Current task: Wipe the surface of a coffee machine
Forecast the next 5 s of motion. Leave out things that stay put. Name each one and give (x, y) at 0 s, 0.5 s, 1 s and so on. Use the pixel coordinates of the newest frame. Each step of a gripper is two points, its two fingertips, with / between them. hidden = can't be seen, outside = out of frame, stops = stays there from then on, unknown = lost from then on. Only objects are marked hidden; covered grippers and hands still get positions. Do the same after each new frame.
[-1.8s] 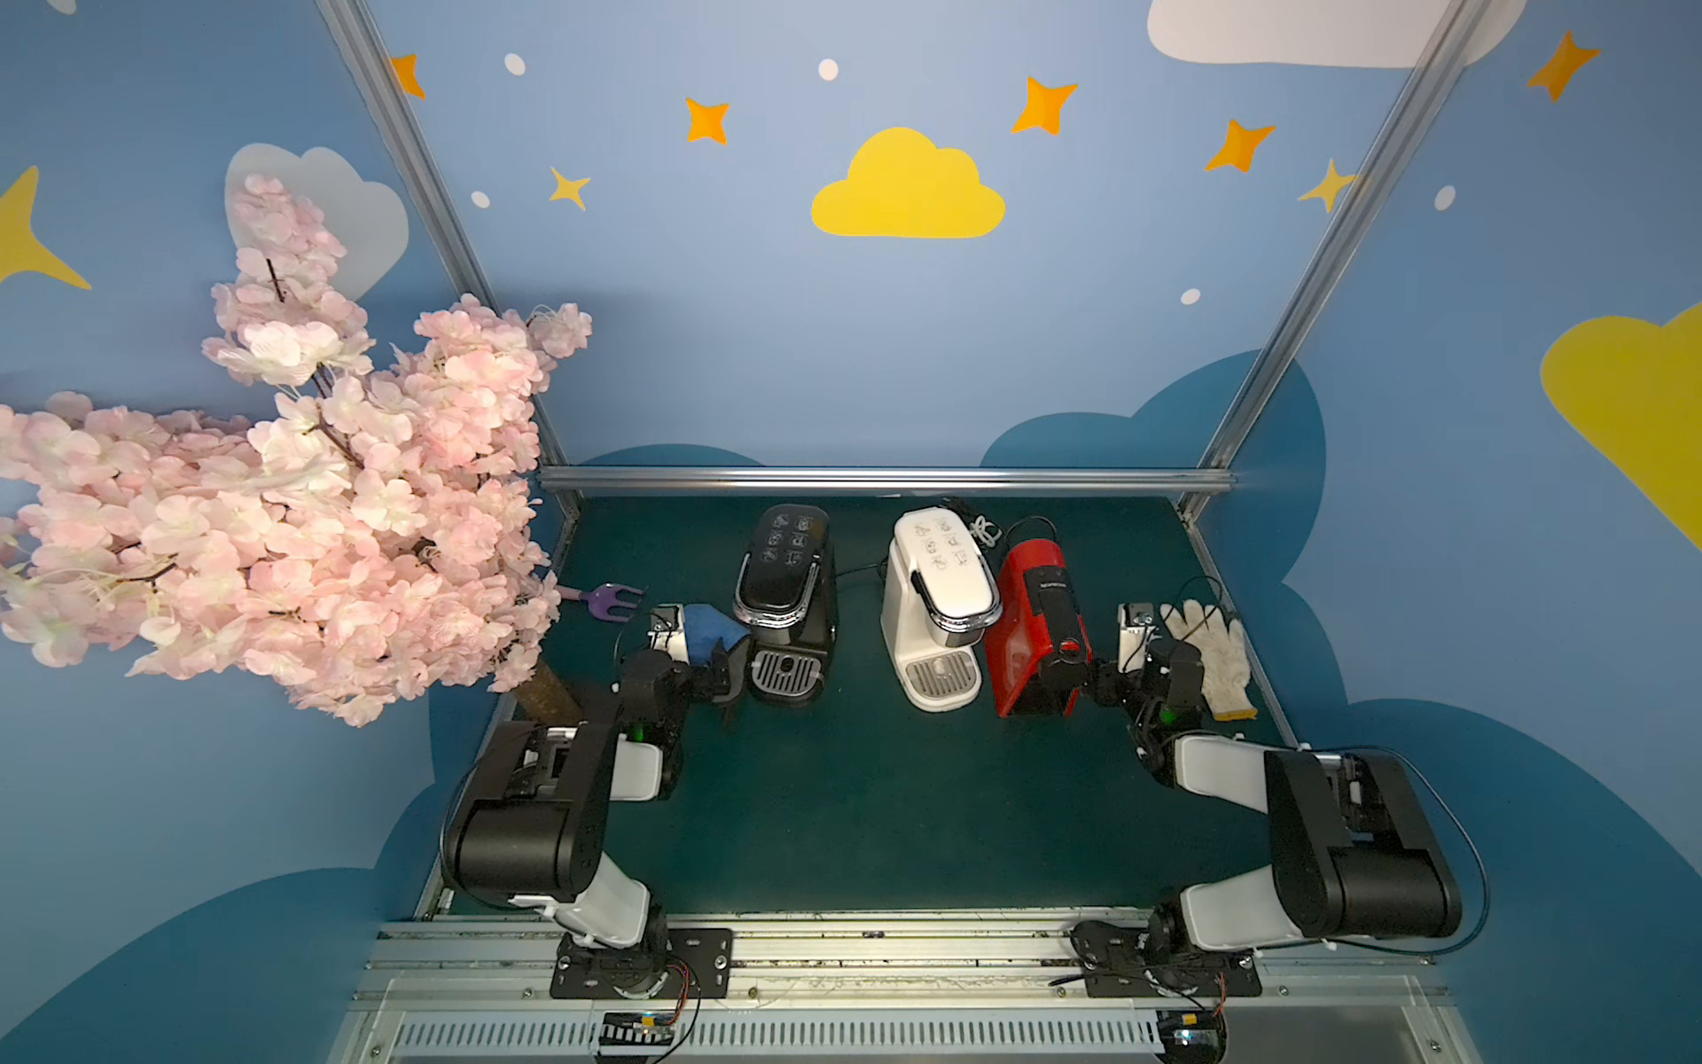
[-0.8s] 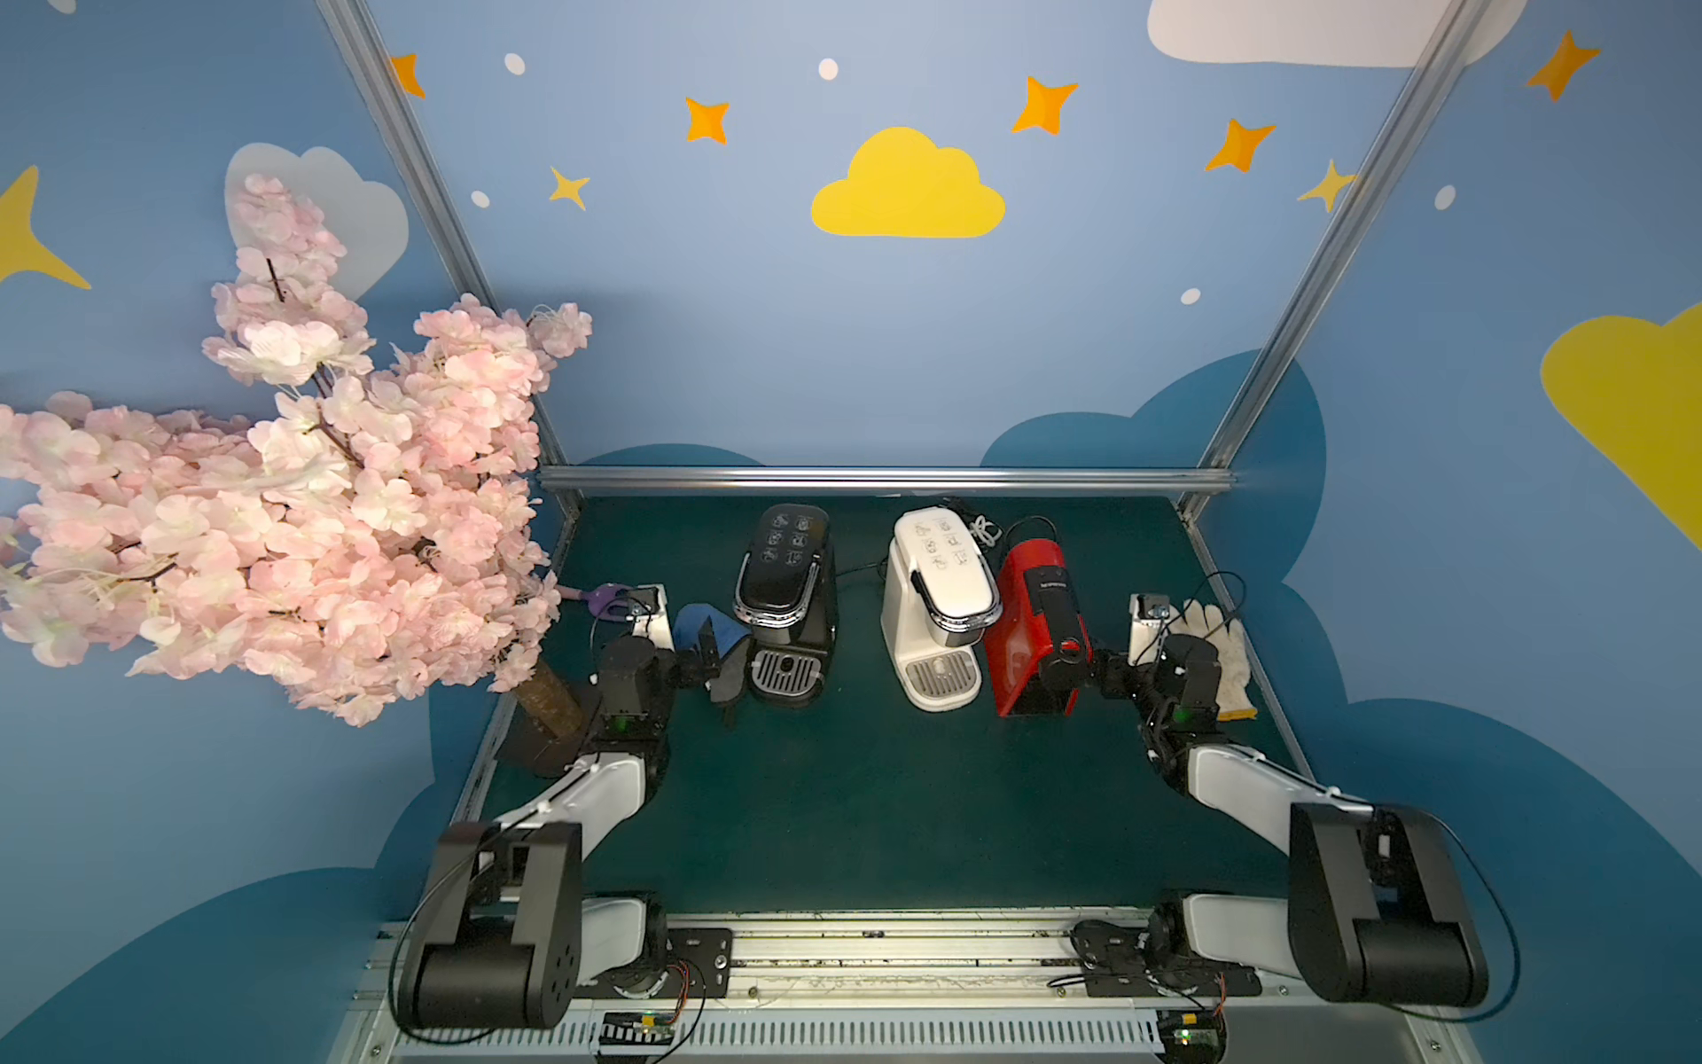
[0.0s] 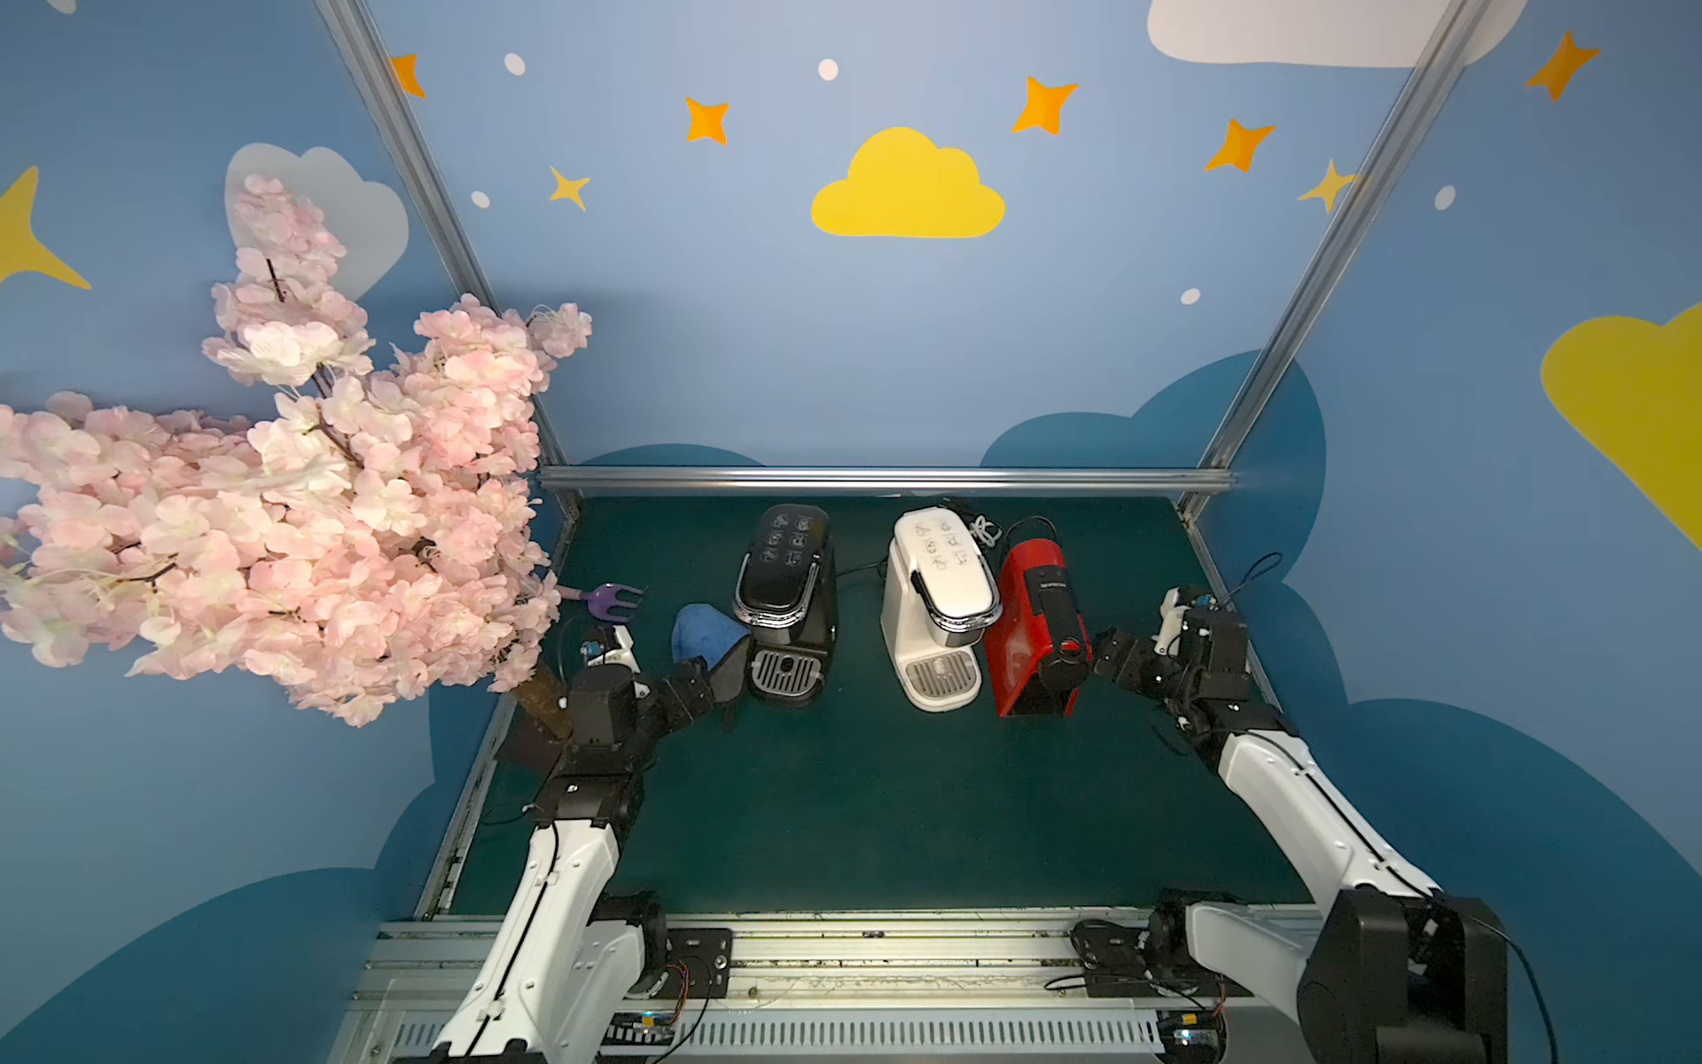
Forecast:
left gripper: (713, 697)/(697, 660) (747, 726)/(731, 689) (769, 771)/(758, 731) (775, 770)/(765, 730) (782, 769)/(771, 729) (784, 766)/(772, 724) (784, 760)/(770, 719) (783, 760)/(767, 718) (769, 754)/(755, 713) (745, 723)/(731, 686) (734, 679)/(724, 645)
right gripper: (1082, 668)/(1096, 633) (1082, 662)/(1096, 628) (1080, 681)/(1090, 646) (1065, 696)/(1077, 661) (1051, 712)/(1064, 675) (1045, 707)/(1070, 670) (1052, 701)/(1085, 666) (1069, 704)/(1103, 668) (1071, 700)/(1105, 668) (1073, 703)/(1103, 676) (1080, 733)/(1100, 703)

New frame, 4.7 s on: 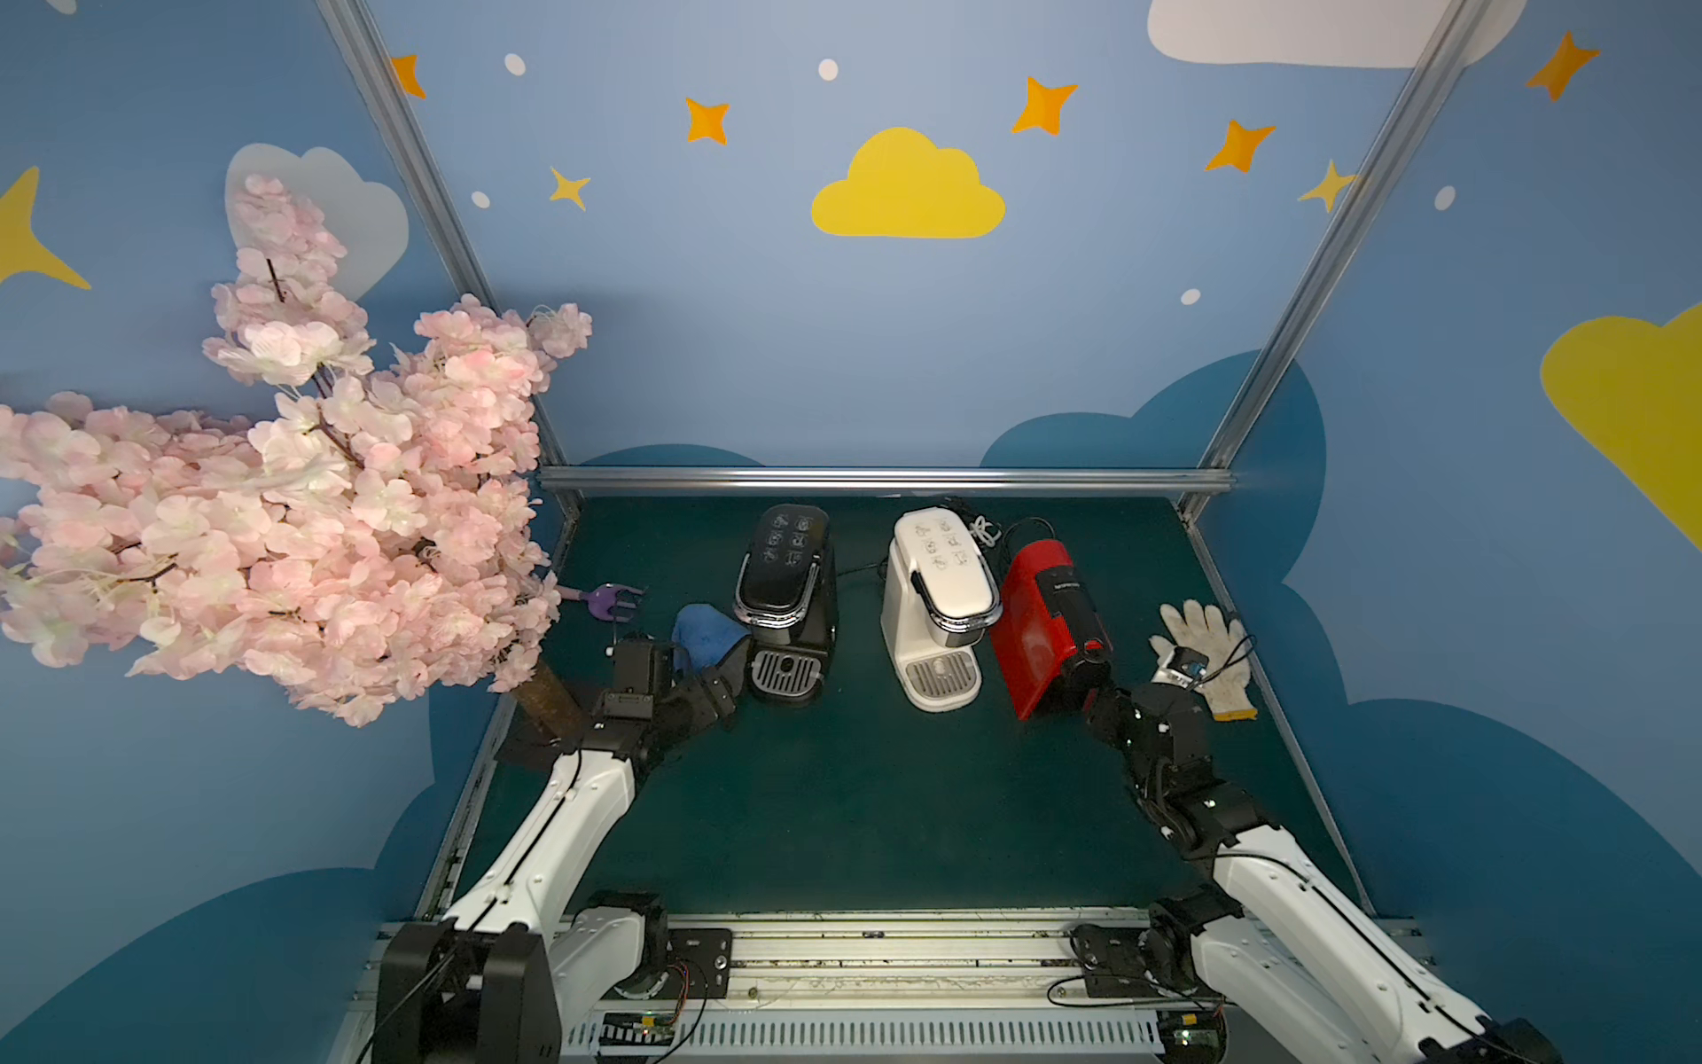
blue and grey cloth: (710, 649) (710, 649) (712, 651) (715, 664) (737, 685) (796, 711) (863, 718) (930, 726) (969, 722) (1020, 678) (1056, 628)
left gripper: (734, 705)/(721, 670) (734, 662)/(726, 628) (736, 668)/(732, 643) (735, 681)/(731, 669) (748, 702)/(744, 692) (800, 725)/(798, 717) (866, 735)/(864, 726) (931, 746)/(931, 736) (962, 749)/(962, 735) (933, 733)/(932, 710) (886, 713)/(886, 694)
right gripper: (1077, 708)/(1104, 681) (1082, 750)/(1098, 718) (1077, 758)/(1091, 724) (1072, 768)/(1085, 732) (1068, 774)/(1079, 738) (1052, 771)/(1061, 737) (1015, 765)/(1020, 731) (977, 758)/(979, 726) (975, 738)/(975, 719) (1023, 688)/(1023, 678) (1058, 646)/(1061, 636)

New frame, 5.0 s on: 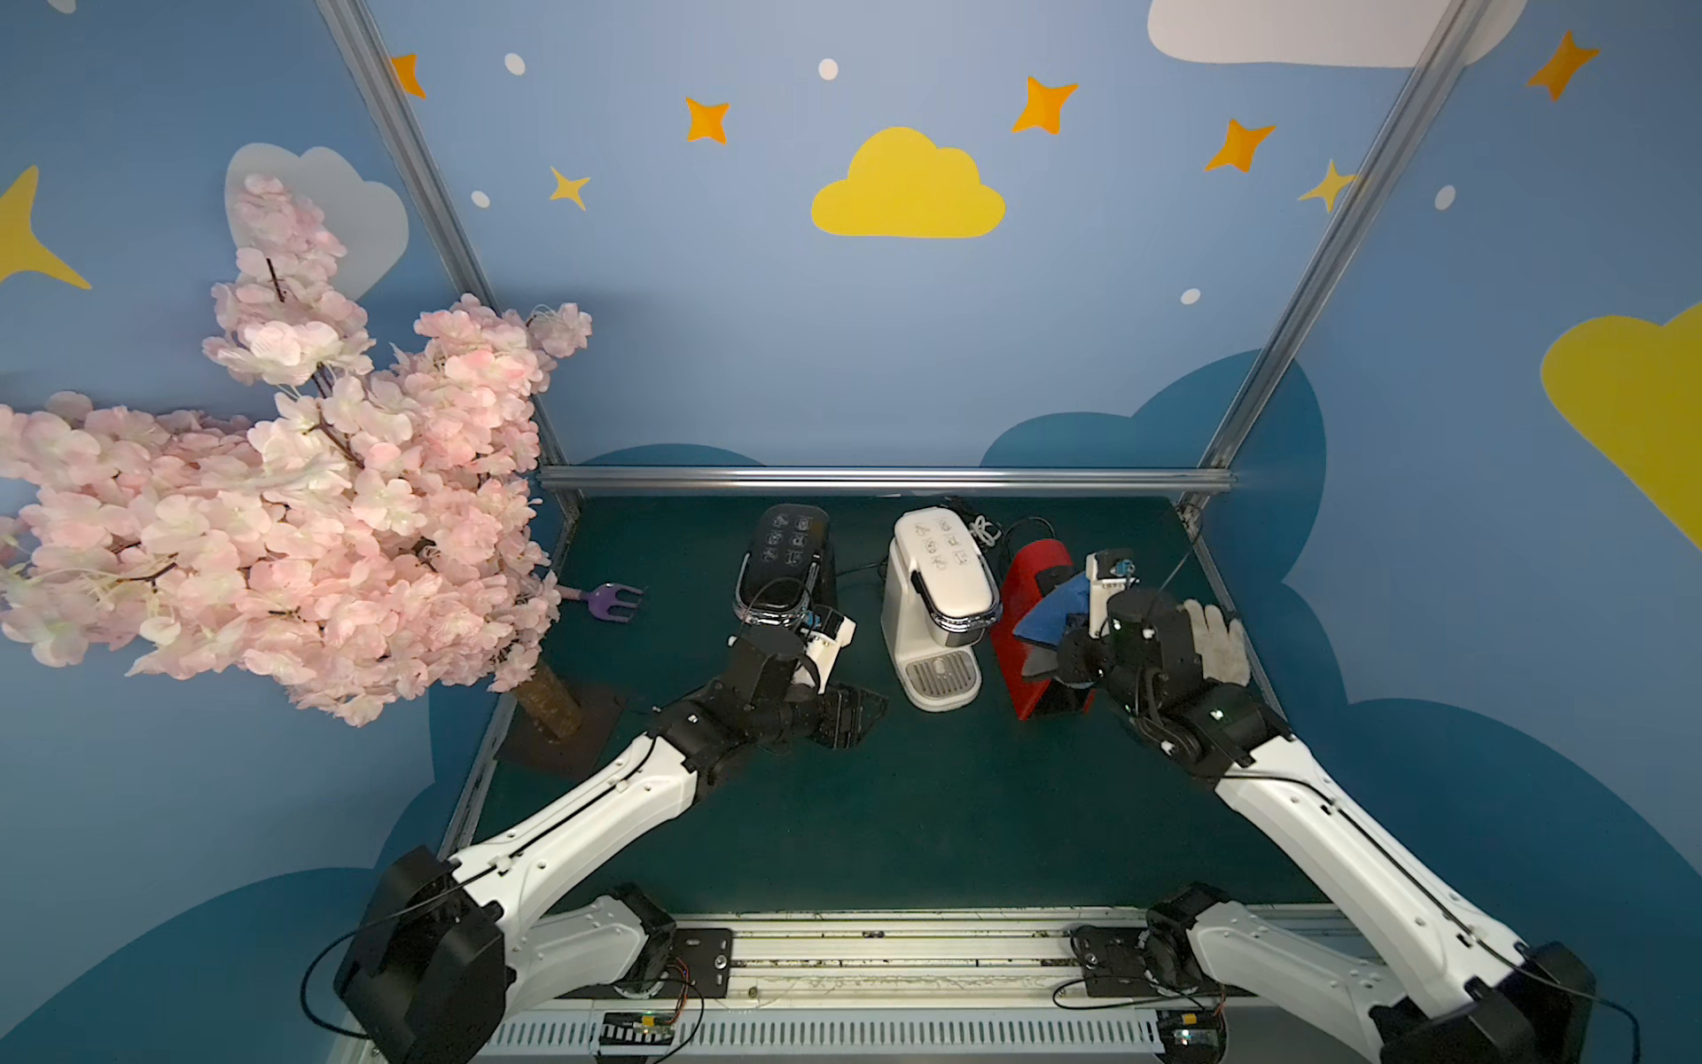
blue and grey cloth: (1056, 628) (1037, 567) (1024, 585) (1028, 590) (1033, 594) (1057, 583) (1088, 573) (1097, 562) (1103, 568) (1111, 611) (1114, 656)
right gripper: (1058, 646)/(1061, 636) (1032, 585)/(1034, 575) (1013, 601)/(1016, 591) (1020, 608)/(1023, 597) (1027, 614)/(1029, 604) (1056, 604)/(1059, 594) (1089, 594)/(1091, 584) (1095, 580)/(1098, 570) (1094, 588)/(1097, 577) (1099, 630)/(1102, 619) (1105, 671)/(1107, 660)

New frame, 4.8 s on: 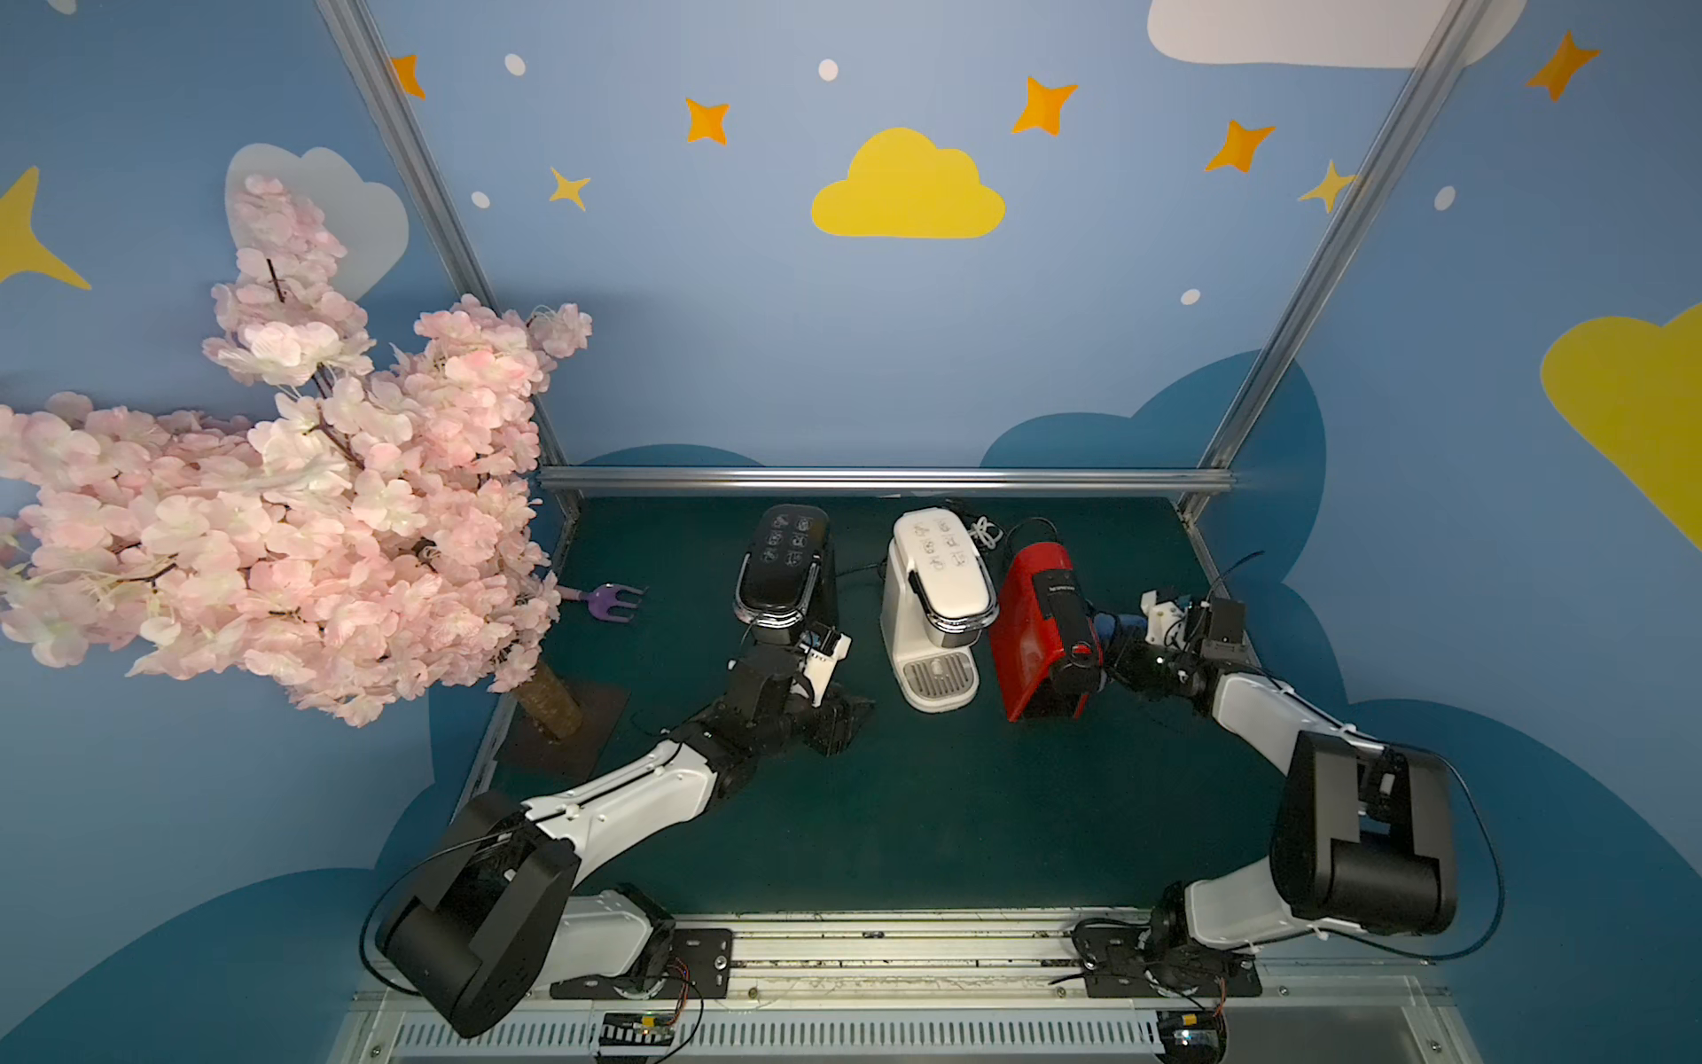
blue and grey cloth: (1114, 641) (1114, 678) (1105, 662) (1098, 654) (1106, 681) (1096, 708) (1045, 761) (1050, 732) (1074, 724) (1108, 699) (1117, 688)
right gripper: (1104, 657)/(1106, 646) (1106, 692)/(1109, 681) (1099, 675)/(1102, 665) (1090, 668)/(1093, 657) (1096, 692)/(1098, 681) (1093, 715)/(1096, 705) (1056, 750)/(1059, 739) (1058, 724)/(1064, 713) (1082, 697)/(1088, 686) (1107, 679)/(1112, 671) (1116, 673)/(1121, 665)

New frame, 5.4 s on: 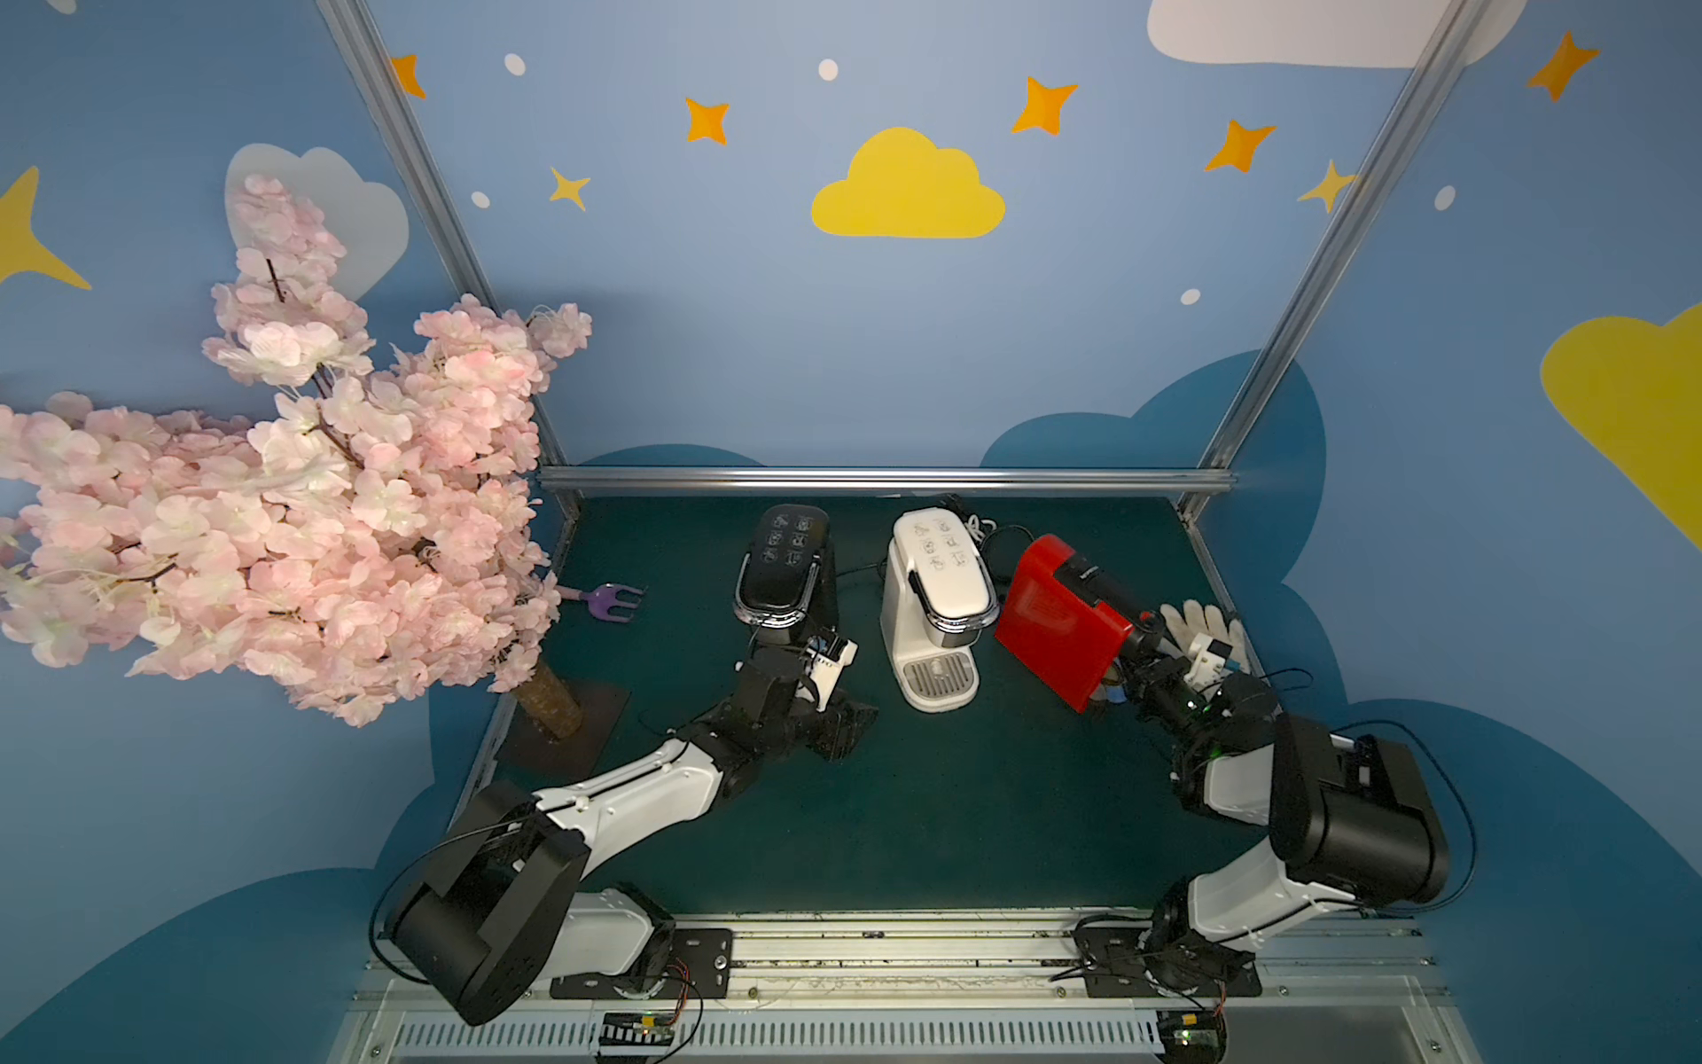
blue and grey cloth: (1120, 681) (1120, 681) (1117, 676) (1117, 676) (1114, 678) (1109, 670) (1111, 678) (1126, 680) (1113, 637) (1050, 596) (1029, 603)
right gripper: (1120, 670)/(1125, 662) (1117, 670)/(1122, 662) (1112, 678)/(1117, 670) (1114, 678)/(1120, 670) (1114, 670)/(1120, 662) (1101, 670)/(1106, 662) (1104, 681)/(1109, 674) (1120, 678)/(1128, 670) (1105, 636)/(1111, 627) (1040, 602)/(1043, 592) (1017, 614)/(1020, 603)

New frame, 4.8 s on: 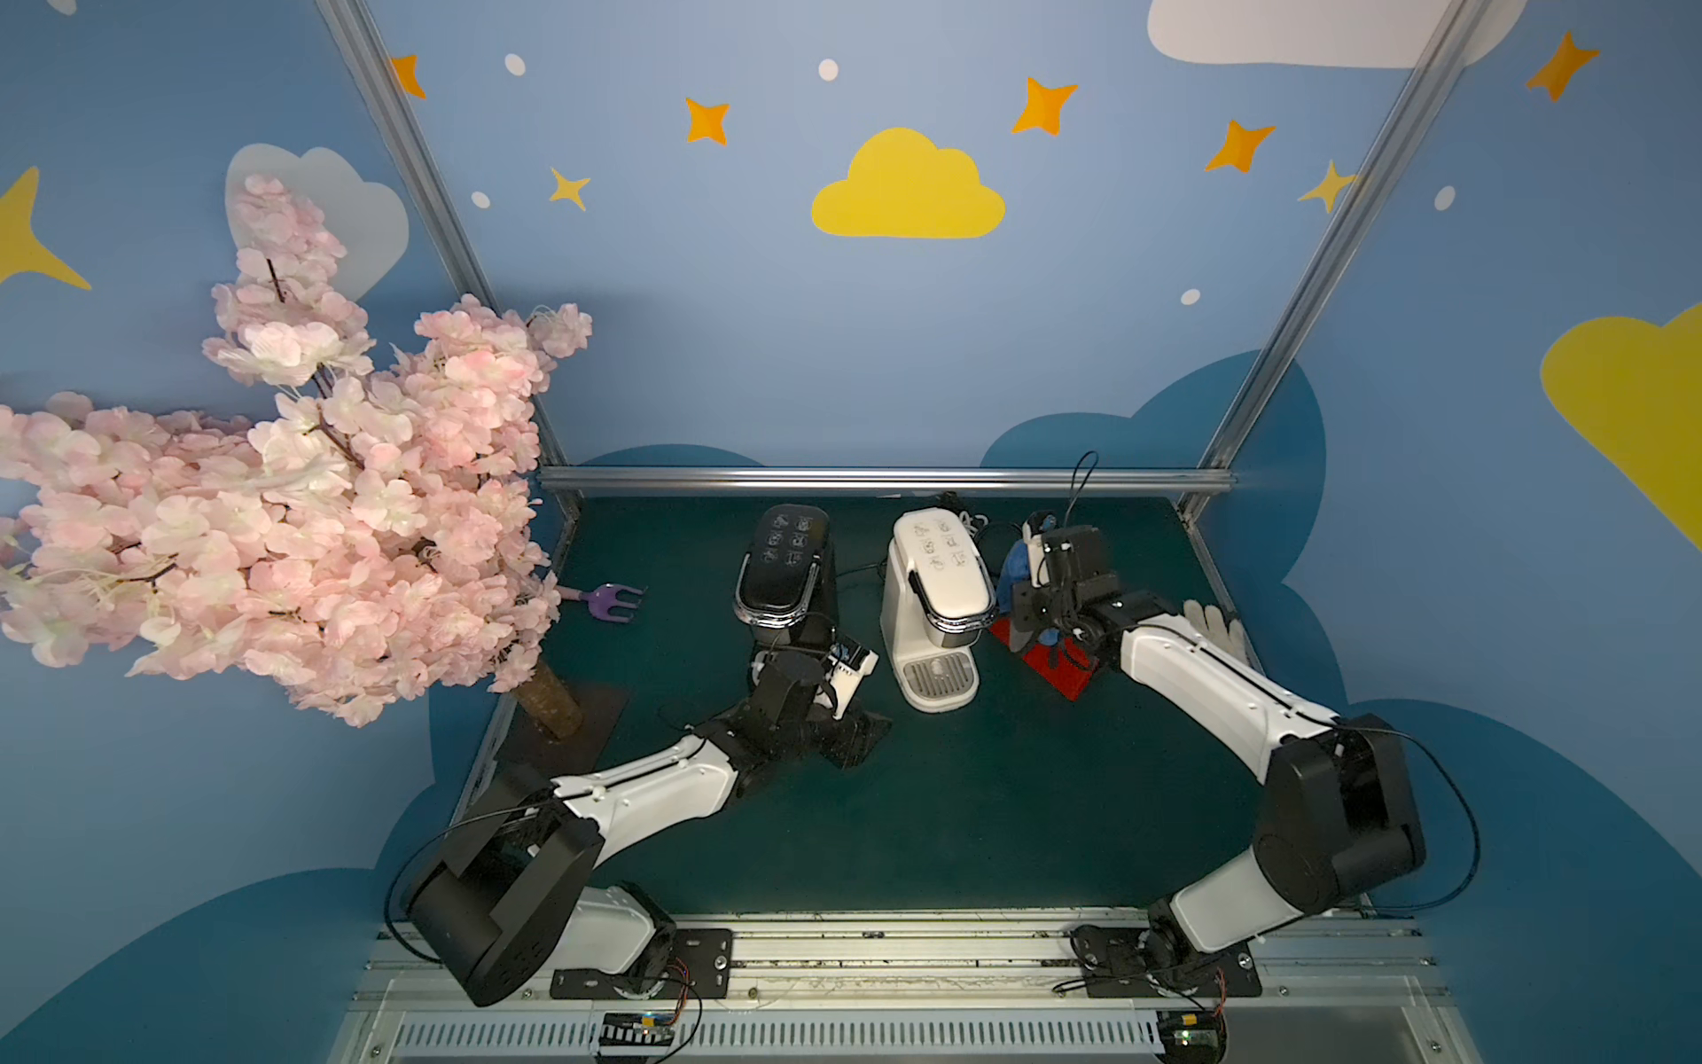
blue and grey cloth: (1026, 593) (1034, 618) (1044, 607) (1035, 629) (1048, 619) (1040, 622) (1035, 624) (1030, 587) (974, 567) (929, 520) (925, 503)
left gripper: (891, 729)/(888, 718) (891, 729)/(888, 718) (891, 729)/(888, 718) (891, 729)/(888, 718) (893, 731)/(890, 720) (894, 733)/(891, 722) (894, 732)/(891, 722) (878, 723)/(876, 711) (870, 720)/(867, 707) (870, 717)/(867, 705) (859, 705)/(856, 694)
right gripper: (1013, 604)/(1016, 593) (1023, 629)/(1026, 618) (1036, 625)/(1039, 615) (1032, 630)/(1035, 619) (1047, 625)/(1049, 614) (1043, 625)/(1045, 615) (1038, 628)/(1041, 617) (1031, 597)/(1034, 587) (978, 586)/(981, 575) (930, 537)/(933, 526) (925, 519)/(928, 508)

